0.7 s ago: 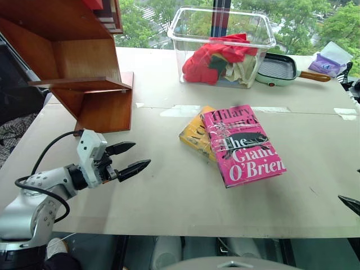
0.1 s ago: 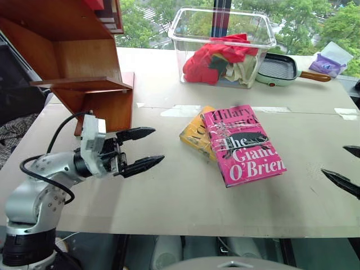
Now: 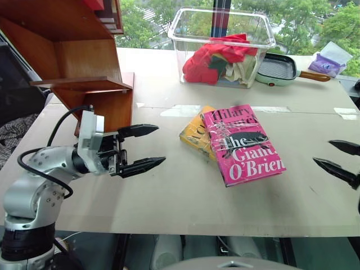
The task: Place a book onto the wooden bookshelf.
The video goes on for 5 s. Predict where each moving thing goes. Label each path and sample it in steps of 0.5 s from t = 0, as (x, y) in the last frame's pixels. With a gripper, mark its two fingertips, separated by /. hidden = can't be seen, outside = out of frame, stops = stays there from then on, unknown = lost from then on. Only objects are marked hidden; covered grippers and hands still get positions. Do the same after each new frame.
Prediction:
pink hardcover book: (242, 145) (242, 145) (240, 146) (235, 147) (223, 149) (224, 149) (225, 149) (226, 149) (226, 149) (227, 150) (212, 115)
left gripper: (159, 128)/(166, 158) (159, 133)/(165, 165) (158, 139)/(163, 170) (156, 145)/(162, 174) (154, 154)/(161, 182) (159, 155)/(167, 175) (164, 156)/(173, 168) (175, 158)/(183, 160) (190, 155)/(197, 155) (206, 153)/(210, 149) (193, 121)/(196, 115)
right gripper: (328, 141)/(313, 158) (300, 144)/(293, 149) (277, 144)/(275, 141) (261, 140)/(260, 137) (249, 137)/(247, 134) (275, 140)/(273, 153) (301, 142)/(298, 172) (315, 139)/(312, 179) (314, 142)/(313, 182) (314, 144)/(315, 186) (308, 135)/(307, 173)

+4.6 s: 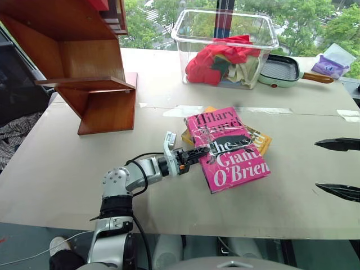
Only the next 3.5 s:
pink hardcover book: (227, 150) (208, 106) (190, 63) (151, 38) (121, 50) (91, 62) (78, 68) (77, 70)
left gripper: (206, 153)/(210, 149) (190, 113)/(193, 106) (174, 73)/(175, 64) (141, 49)/(141, 37) (108, 54)/(111, 48) (75, 60)/(81, 59) (104, 86)/(113, 94) (175, 127)/(187, 146)
right gripper: (314, 143)/(315, 184) (307, 132)/(305, 170) (299, 121)/(295, 157) (296, 105)/(290, 139) (300, 98)/(292, 132) (303, 91)/(294, 126) (310, 104)/(299, 136) (318, 130)/(306, 157)

